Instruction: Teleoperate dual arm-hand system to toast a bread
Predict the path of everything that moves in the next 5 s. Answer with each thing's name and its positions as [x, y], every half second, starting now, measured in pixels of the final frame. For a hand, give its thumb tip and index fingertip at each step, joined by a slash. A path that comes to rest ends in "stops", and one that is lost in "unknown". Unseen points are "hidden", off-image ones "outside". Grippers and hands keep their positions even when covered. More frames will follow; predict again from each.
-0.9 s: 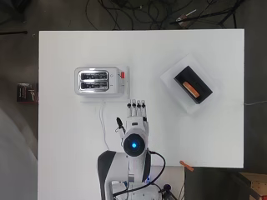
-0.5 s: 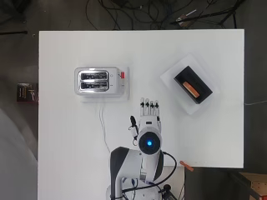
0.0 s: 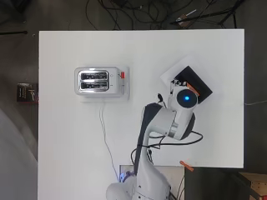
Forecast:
slice of bread: [191, 90] [191, 90] hidden hidden [139, 68] hidden [93, 75] hidden hidden [95, 76] [95, 76]
white five-fingered robot hand: [159, 94]/[172, 82] [180, 95]/[189, 78] [185, 93]/[191, 83] [188, 91]/[192, 86] [145, 76]/[148, 68] [102, 75]/[103, 67] [93, 78]/[94, 71] [92, 80]/[93, 71] [100, 83]/[101, 72] [122, 88]/[122, 73] [127, 89]/[125, 74]

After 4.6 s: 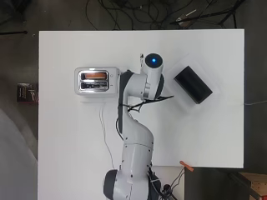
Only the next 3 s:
robot's hand: [138, 61] [134, 64] [135, 68] [134, 67] [127, 62] [130, 72] [133, 53]

